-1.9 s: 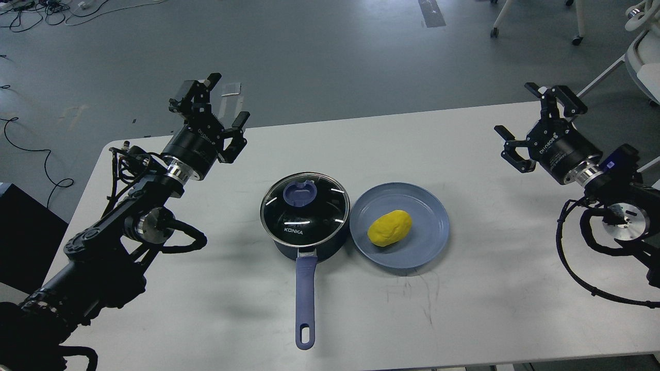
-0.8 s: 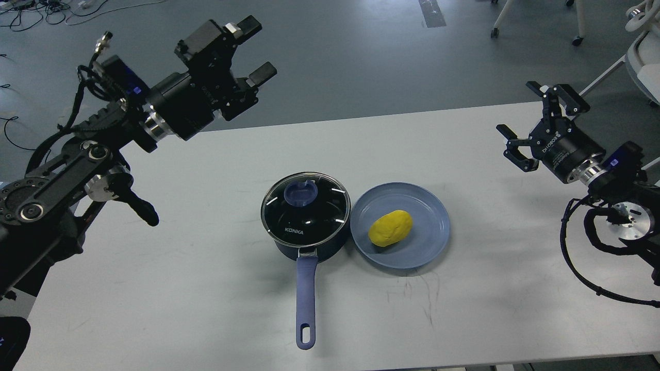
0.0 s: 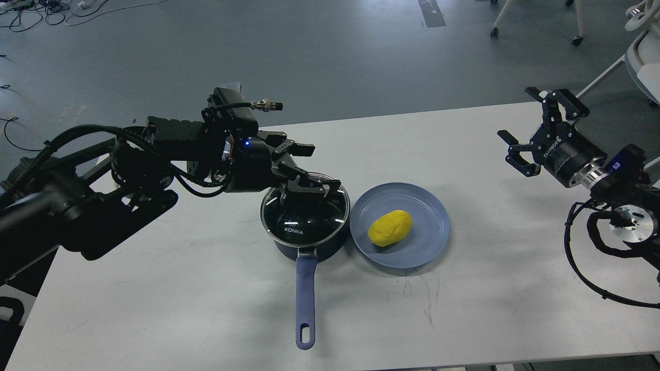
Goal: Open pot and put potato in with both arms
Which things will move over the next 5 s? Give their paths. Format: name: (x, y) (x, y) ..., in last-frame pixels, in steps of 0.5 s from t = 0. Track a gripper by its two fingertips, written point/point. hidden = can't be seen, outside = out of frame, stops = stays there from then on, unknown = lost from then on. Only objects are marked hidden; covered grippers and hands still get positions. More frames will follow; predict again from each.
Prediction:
glass lid with blue knob: (304, 209) (304, 209) (304, 209) (304, 209) (304, 208) (306, 203) (272, 185) (202, 207) (181, 234) (188, 239) (193, 240)
robot's left gripper: (340, 190)/(317, 157) (326, 209)/(303, 180) (318, 212)/(294, 186) (320, 213)/(296, 188) (322, 209)/(299, 184) (322, 204)/(310, 190) (302, 174)/(292, 163) (204, 200)/(192, 191) (195, 227)/(181, 219) (206, 232)/(188, 222) (210, 240)/(181, 225)
robot's right gripper: (526, 89)/(499, 129) (533, 88)/(505, 128) (531, 88)/(503, 128) (530, 89)/(503, 129) (532, 88)/(504, 128) (531, 88)/(504, 128) (534, 87)/(507, 127) (534, 86)/(506, 127) (534, 86)/(506, 127) (534, 87)/(507, 127) (539, 87)/(512, 128)

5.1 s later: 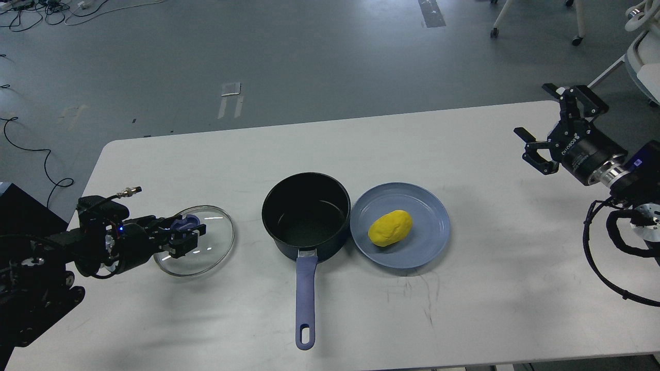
glass lid with blue knob: (194, 240) (195, 217) (190, 216) (187, 225) (188, 232) (190, 236) stops
robot's left gripper: (210, 237)/(181, 224) (203, 188)/(176, 190) (200, 202)/(171, 201) (199, 211)/(170, 208) (197, 219)/(182, 216) (202, 221)/(180, 216) (204, 222)/(175, 217) (186, 102)/(180, 131) (159, 52)/(179, 94) (160, 47)/(182, 89) (160, 46)/(182, 88)
robot's right gripper: (542, 86)/(514, 127) (551, 78)/(522, 119) (550, 81)/(521, 122) (546, 86)/(518, 127) (544, 87)/(517, 128) (544, 88)/(517, 129) (544, 88)/(517, 129) (532, 71)/(510, 114) (428, 151)/(454, 151) (401, 218)/(417, 184) (389, 239)/(399, 200)

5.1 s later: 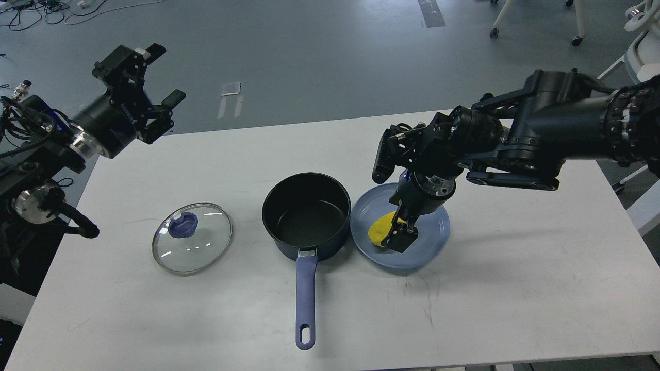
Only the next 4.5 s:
yellow potato: (390, 228) (387, 231) (388, 232) (386, 192) (352, 178) (322, 202) (308, 222) (299, 231) (307, 226) (313, 224)
robot's left gripper: (160, 46)/(182, 88) (159, 47)/(181, 89) (160, 47)/(181, 89) (161, 48)/(182, 90) (162, 49)/(184, 91) (164, 49)/(185, 91) (164, 50)/(186, 92) (163, 50)/(184, 92) (164, 50)/(185, 92) (170, 59)/(191, 100)
robot's right gripper: (389, 242)/(398, 204) (384, 251)/(391, 214) (387, 237)/(387, 237) (407, 191)/(407, 191) (350, 183)/(350, 183) (321, 206)/(323, 202) (312, 217)/(328, 194) (312, 186)/(334, 162) (394, 58)/(415, 78) (479, 67)/(467, 109)

